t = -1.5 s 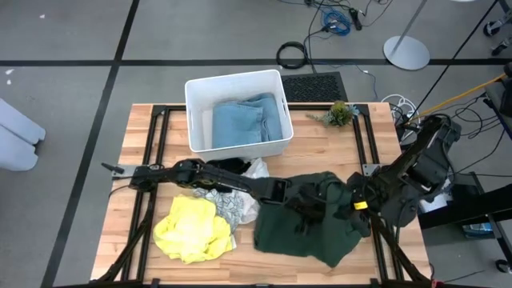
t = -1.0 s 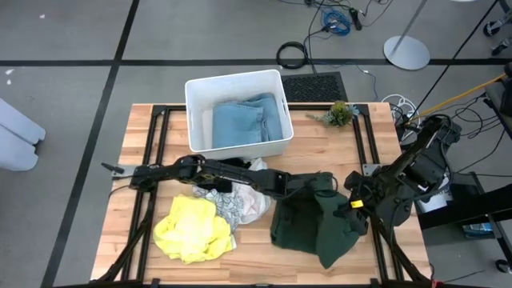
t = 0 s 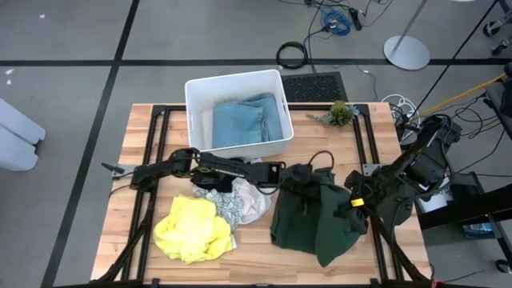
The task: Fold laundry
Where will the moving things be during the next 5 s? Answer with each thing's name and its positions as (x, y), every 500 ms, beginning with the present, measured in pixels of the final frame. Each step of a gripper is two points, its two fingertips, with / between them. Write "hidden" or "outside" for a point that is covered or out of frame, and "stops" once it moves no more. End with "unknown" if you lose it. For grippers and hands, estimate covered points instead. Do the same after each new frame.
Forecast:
dark green garment: (314, 218) (310, 209) (306, 201) (304, 199) (302, 199) (297, 197) stops
robot's left gripper: (322, 189)/(322, 200) (316, 175)/(316, 185) (286, 173)/(284, 182) (247, 166)/(244, 178) (240, 169)/(237, 182) (251, 202)/(245, 215) (289, 216)/(287, 229) (278, 206)/(277, 220) (273, 208)/(273, 221) stops
robot's right gripper: (335, 213)/(335, 213) (328, 205)/(328, 205) (311, 198)/(311, 198) (295, 191)/(295, 191) (282, 199)/(286, 194) (305, 220)/(308, 209) (315, 225)/(322, 219) (307, 213)/(311, 211) (301, 212)/(303, 210) (302, 206)/(303, 206) (313, 207)/(313, 207)

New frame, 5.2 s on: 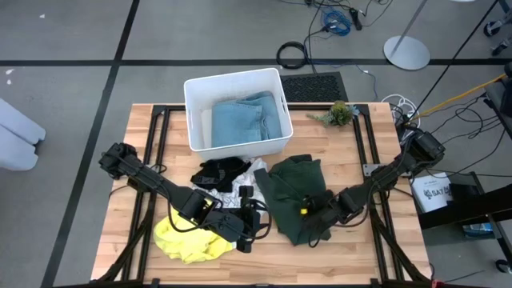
robot's left gripper: (270, 210)/(269, 223) (269, 211)/(268, 225) (269, 213)/(268, 226) (265, 216)/(264, 230) (272, 242)/(268, 254) (268, 232)/(266, 243) (265, 230)/(262, 241) (264, 236)/(263, 238) (261, 239)/(260, 240) (266, 224)/(266, 225) (281, 193)/(281, 194)
robot's right gripper: (302, 210)/(302, 210) (290, 237)/(290, 237) (284, 208)/(284, 208) (290, 206)/(290, 206) (316, 236)/(317, 234) (319, 239)/(321, 224) (316, 235)/(318, 223) (316, 235)/(318, 224) (317, 236)/(318, 224) (315, 228)/(315, 227) (327, 210)/(327, 210)

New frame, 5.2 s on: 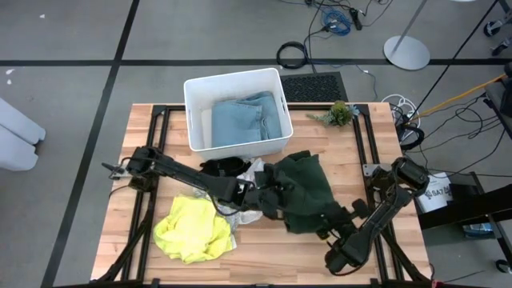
dark green garment: (303, 193) (306, 195) (306, 195) (305, 195) (305, 195) (310, 194) (312, 196) (314, 197) (314, 198) (314, 198) (317, 185)
robot's left gripper: (289, 185)/(288, 185) (293, 192)/(293, 193) (292, 191)/(291, 192) (292, 188)/(292, 189) (292, 190)/(292, 191) (296, 181)/(296, 182) (300, 206)/(299, 207) (302, 240)/(301, 241) (310, 235)/(307, 247) (313, 228)/(310, 240) (308, 201)/(306, 212)
robot's right gripper: (333, 206)/(333, 206) (336, 207)/(336, 207) (337, 210)/(343, 205) (325, 225)/(330, 213) (324, 219)/(329, 209) (337, 194)/(337, 194) (357, 204)/(357, 204) stops

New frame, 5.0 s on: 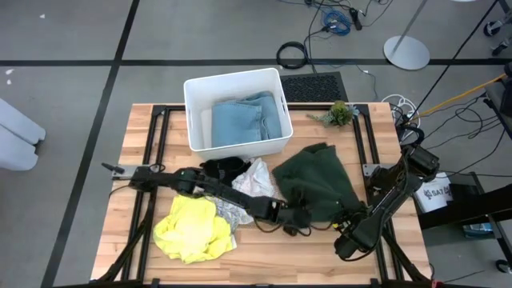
dark green garment: (317, 185) (318, 182) (318, 182) (318, 182) (318, 182) (318, 181) (313, 188) (308, 196) (305, 203) (302, 208) (298, 211)
robot's left gripper: (308, 201)/(306, 212) (297, 199)/(293, 210) (307, 220)/(303, 232) (311, 213)/(309, 225) (311, 207)/(309, 220) (306, 202)/(303, 214) (296, 210)/(296, 211) (289, 208)/(289, 209) (285, 205)/(285, 206) (280, 201)/(280, 202) (274, 204)/(273, 205)
robot's right gripper: (355, 204)/(355, 204) (352, 209)/(352, 209) (352, 208)/(358, 205) (343, 219)/(358, 211) (341, 222)/(356, 214) (337, 222)/(351, 214) (330, 240)/(341, 226) (329, 255)/(335, 238) (313, 250)/(318, 232) (300, 240)/(300, 239) (312, 235)/(312, 235)

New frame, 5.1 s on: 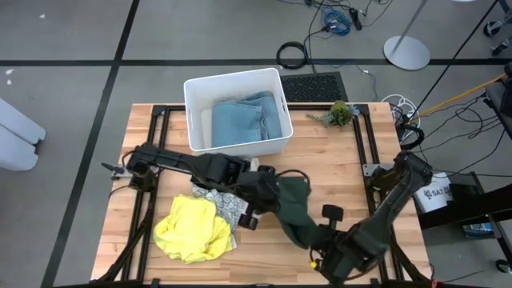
dark green garment: (297, 212) (291, 196) (298, 187) (301, 214) (291, 216) (286, 216) (287, 212) (288, 211) (286, 213) stops
robot's left gripper: (273, 203)/(272, 204) (278, 172)/(278, 173) (281, 163)/(281, 164) (275, 246)/(275, 247) (274, 220)/(274, 221) (269, 199)/(269, 205) (260, 188)/(261, 198) (295, 207)/(295, 219) (292, 201)/(293, 211) (292, 204)/(292, 215) (292, 205)/(293, 215)
robot's right gripper: (312, 233)/(312, 233) (308, 199)/(308, 199) (321, 176)/(321, 176) (332, 265)/(332, 265) (316, 229)/(316, 229) (313, 203)/(313, 203) (313, 194)/(313, 193) (308, 195)/(308, 195) (313, 194)/(314, 192) (316, 185)/(319, 176) (320, 183)/(321, 172)

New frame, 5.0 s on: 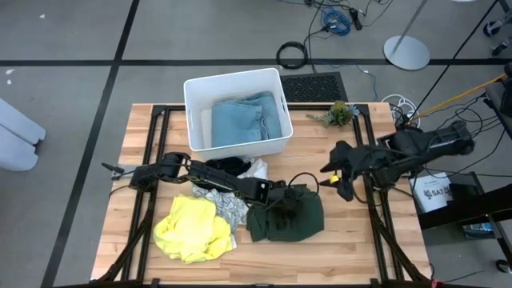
dark green garment: (286, 214) (286, 214) (286, 214) (286, 214) (286, 215) (286, 215) (285, 216) (284, 217) (291, 212) (310, 198) (323, 162)
robot's left gripper: (292, 205)/(293, 215) (293, 205)/(295, 215) (293, 205)/(295, 215) (294, 205)/(295, 215) (292, 196)/(294, 207) (274, 175)/(277, 188) (272, 176)/(274, 189) (269, 180)/(270, 192) (267, 177)/(269, 190) (260, 172)/(262, 184) (252, 176)/(254, 188)
robot's right gripper: (320, 183)/(321, 172) (327, 187)/(327, 176) (330, 187)/(329, 175) (327, 187)/(326, 175) (327, 188)/(326, 176) (304, 198)/(305, 182) (292, 204)/(293, 184) (289, 213)/(289, 202) (297, 202)/(297, 201) (309, 193)/(308, 192) (328, 161)/(327, 160)

